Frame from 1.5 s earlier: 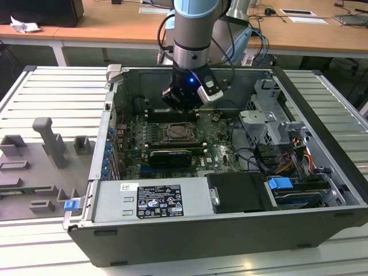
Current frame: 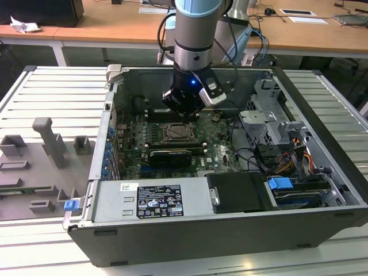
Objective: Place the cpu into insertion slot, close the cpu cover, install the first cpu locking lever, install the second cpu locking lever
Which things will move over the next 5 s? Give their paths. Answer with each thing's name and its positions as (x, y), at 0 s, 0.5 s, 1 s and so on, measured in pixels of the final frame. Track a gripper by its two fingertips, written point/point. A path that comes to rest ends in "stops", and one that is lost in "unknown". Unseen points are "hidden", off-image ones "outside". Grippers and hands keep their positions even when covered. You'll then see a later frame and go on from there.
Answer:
gripper: (185, 123)/(185, 124) (186, 125)/(186, 125) (186, 123)/(186, 123) (187, 128)/(186, 128) (187, 135)/(186, 135) (185, 137)/(185, 137) (179, 138)/(179, 138) (175, 138)/(175, 138) (174, 138)/(174, 138) (173, 139)/(173, 139) (171, 140)/(171, 140)

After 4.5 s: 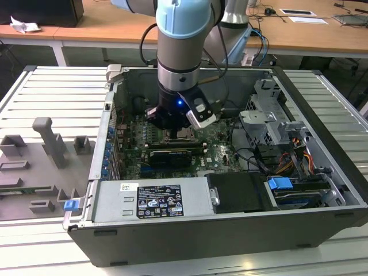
gripper: (173, 139)/(173, 139) (171, 140)/(171, 140) (171, 141)/(171, 141) (170, 141)/(169, 141) (168, 141)/(168, 141) (166, 143)/(166, 143) (165, 145)/(165, 145) (164, 145)/(164, 145) (163, 145)/(163, 145) (162, 145)/(162, 145) (162, 142)/(162, 142)

